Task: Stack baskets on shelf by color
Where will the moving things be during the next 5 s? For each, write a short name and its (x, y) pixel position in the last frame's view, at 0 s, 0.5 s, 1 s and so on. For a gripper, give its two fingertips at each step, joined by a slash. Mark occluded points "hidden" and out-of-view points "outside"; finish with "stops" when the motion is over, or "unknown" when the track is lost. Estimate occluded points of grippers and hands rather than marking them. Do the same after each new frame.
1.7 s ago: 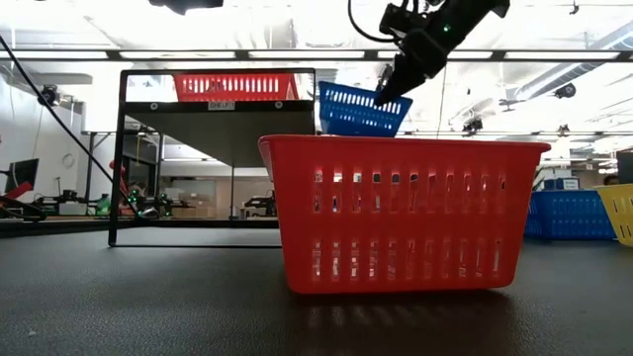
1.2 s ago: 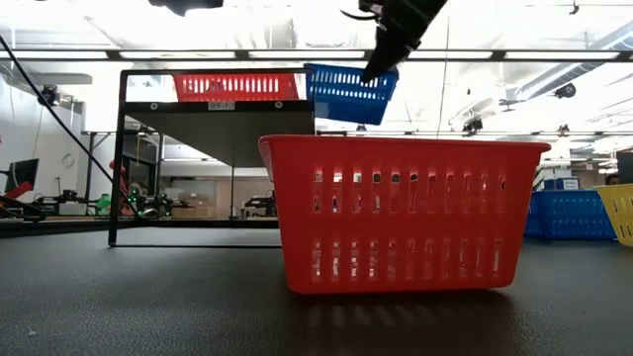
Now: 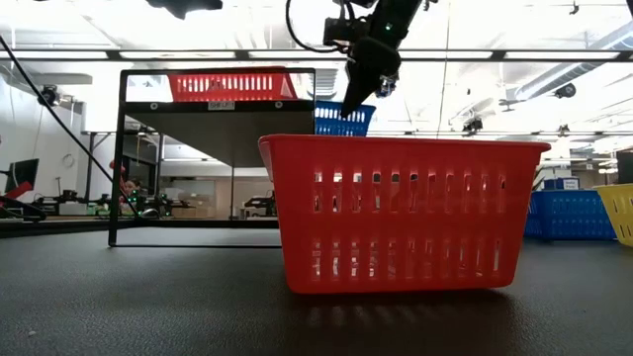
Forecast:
blue plastic basket: (332, 129) (331, 143) (328, 143) (328, 138) (331, 135) (334, 139) (337, 165) (340, 192) (342, 213) (342, 213) (355, 185)
right gripper: (341, 116)/(345, 115) (336, 114)/(340, 114) (327, 107)/(331, 107) (312, 100)/(317, 100) (295, 96)/(302, 96) (286, 99)/(294, 99) (308, 129)/(317, 130) (330, 159)/(341, 160) (350, 186)/(360, 187) (359, 197)/(365, 197) (372, 170)/(376, 169)

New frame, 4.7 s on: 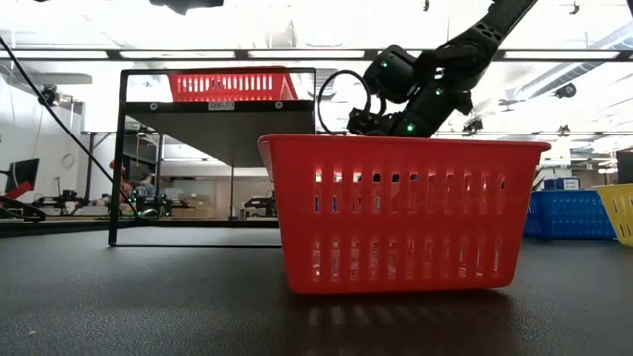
blue plastic basket: (342, 213) (364, 167) (344, 152) (324, 137) (304, 123) (301, 126) (299, 130) (299, 130) (298, 130) (297, 130) (290, 130)
left gripper: (223, 4)/(220, 2) (223, 4)/(220, 2) (224, 3)/(221, 1) (226, 1)/(223, 1) (228, 0)/(225, 0) (228, 0)/(225, 0) (228, 0)/(225, 0) (232, 3)/(229, 4) (244, 12)/(238, 16) (245, 6)/(239, 10) (244, 4)/(239, 8)
right gripper: (360, 197)/(364, 197) (381, 152)/(385, 151) (361, 135)/(365, 135) (342, 119)/(346, 118) (322, 102)/(326, 102) (315, 110)/(321, 110) (312, 106)/(319, 106) (333, 69)/(338, 72) (370, 99)/(375, 100) (343, 122)/(347, 123) (327, 141)/(331, 142)

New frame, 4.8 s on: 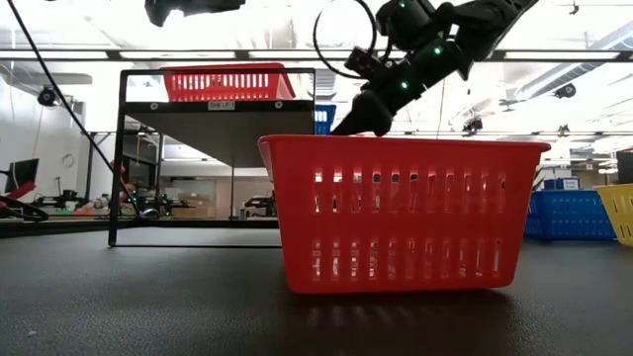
left gripper: (245, 2)/(239, 6) (243, 6)/(238, 10) (220, 29)/(214, 28) (225, 21)/(219, 23) (212, 40)/(205, 40) (208, 72)/(191, 74) (196, 94)/(180, 94) (199, 99)/(188, 99) (190, 99)/(181, 99) stops
right gripper: (328, 134)/(332, 135) (325, 149)/(329, 150) (309, 142)/(314, 144) (356, 110)/(360, 114) (390, 86)/(393, 90) (393, 88)/(397, 92) (396, 95)/(400, 99) (399, 103)/(403, 107) stops

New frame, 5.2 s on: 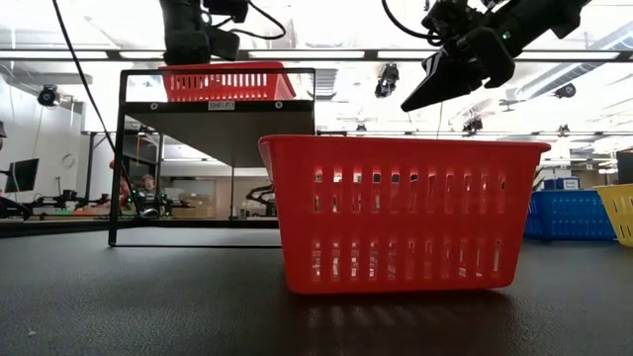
left gripper: (189, 103)/(181, 103) (165, 89)/(160, 88) (173, 85)/(168, 84) (190, 64)/(184, 60) (210, 17)/(205, 18) (225, 16)/(221, 18) (240, 27)/(235, 30) (242, 22)/(238, 26) stops
right gripper: (401, 107)/(405, 111) (402, 108)/(405, 112) (402, 108)/(405, 112) (403, 110)/(407, 114) (400, 105)/(404, 110) (403, 140)/(410, 143) (409, 185)/(420, 186) (413, 208)/(426, 208) (420, 208)/(429, 208) (418, 198)/(439, 198) (420, 213)/(437, 213)

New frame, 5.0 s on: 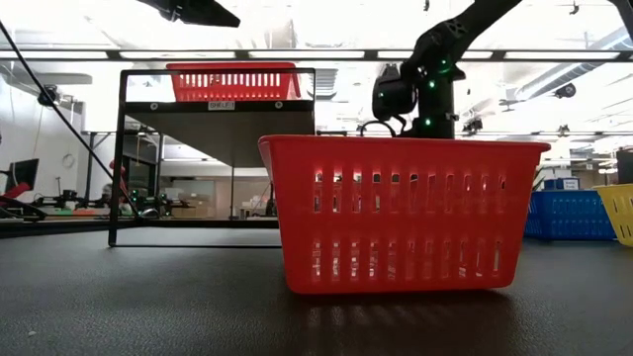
blue plastic basket: hidden hidden hidden hidden (319, 37) (287, 58) (268, 71) hidden hidden hidden hidden
right gripper: (420, 213)/(437, 213) (423, 215)/(428, 215) (395, 151)/(400, 151) (367, 88)/(371, 87) (338, 25)/(342, 24) (307, 50)/(311, 50) (289, 67)/(294, 68) (288, 70)/(299, 75) (291, 81)/(304, 84) (296, 94)/(310, 93) (306, 97)/(320, 95)

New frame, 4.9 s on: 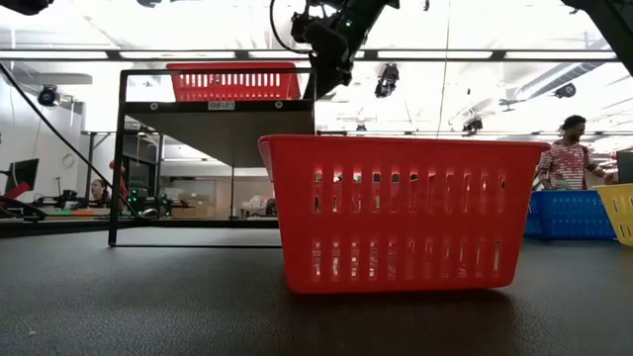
yellow plastic basket: hidden hidden hidden hidden hidden hidden hidden hidden (0, 128) (2, 62) (12, 20)
right gripper: (300, 104)/(315, 101) (332, 69)/(342, 70) (364, 35)/(369, 39) (369, 42)/(373, 46) (373, 49)/(377, 53) (376, 57)/(380, 61) (377, 67)/(382, 71) (380, 76)/(385, 81) (384, 81)/(392, 87) (389, 73)/(407, 83) (389, 73)/(407, 83)

